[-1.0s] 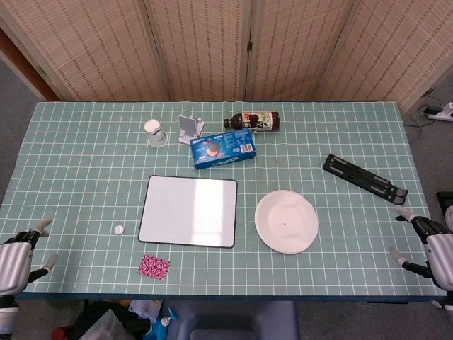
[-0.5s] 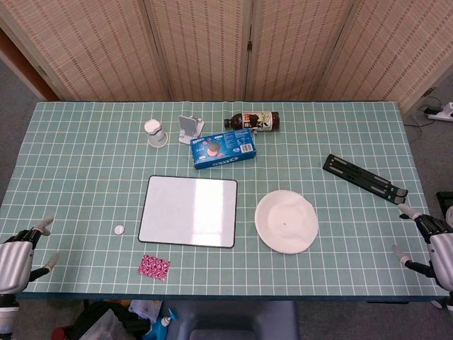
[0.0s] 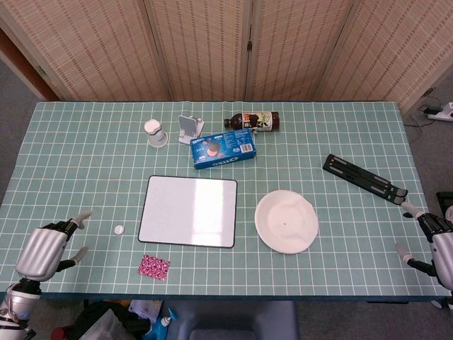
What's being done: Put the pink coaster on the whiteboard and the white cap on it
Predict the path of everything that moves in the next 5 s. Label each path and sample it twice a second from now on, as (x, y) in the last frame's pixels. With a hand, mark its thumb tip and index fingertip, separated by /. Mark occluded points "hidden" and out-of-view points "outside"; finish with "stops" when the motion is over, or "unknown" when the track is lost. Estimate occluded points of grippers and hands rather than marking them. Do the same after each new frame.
pink patterned coaster: (154, 267) (154, 267) (154, 267) (154, 267) (154, 267) (154, 267) (154, 267) (154, 268) (153, 265) (156, 244) (167, 220)
left robot hand: (86, 249)/(91, 212) (122, 263)/(140, 231) (133, 276)/(153, 251) (141, 279)/(160, 254) (144, 278)/(163, 255) (145, 278)/(163, 255) (147, 279)/(163, 256) (147, 279)/(162, 256) (145, 276)/(160, 253) (149, 254)/(163, 232) (160, 229)/(173, 208)

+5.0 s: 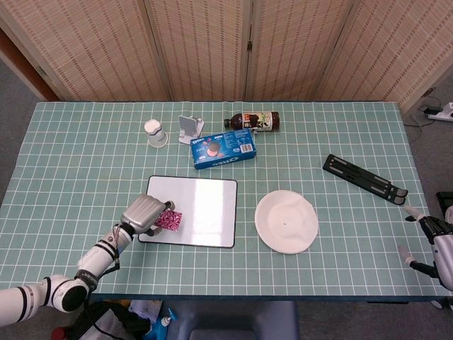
pink patterned coaster: (167, 220) (176, 216) stops
small white cap: (119, 229) (119, 229) (119, 229) (119, 229) (119, 229) (120, 230) (133, 222) (165, 216) (176, 217) (179, 217) (180, 217)
left robot hand: (160, 229)/(173, 208) (166, 223)/(180, 197) (126, 232)/(137, 210) (116, 237)/(122, 222) (118, 237)/(122, 224) (120, 238)/(123, 225) (132, 229)/(137, 216) (163, 223)/(168, 210) (173, 224)/(179, 211) (167, 219)/(178, 196) (119, 210)/(123, 187)
right robot hand: (400, 247)/(404, 207) (404, 248)/(409, 208) (399, 248)/(404, 208) (399, 249)/(403, 208) (400, 249)/(406, 208) (401, 248)/(408, 208) (401, 247)/(407, 207) (405, 249)/(411, 208) (408, 250)/(413, 209) (411, 251)/(418, 210) (409, 248)/(414, 208)

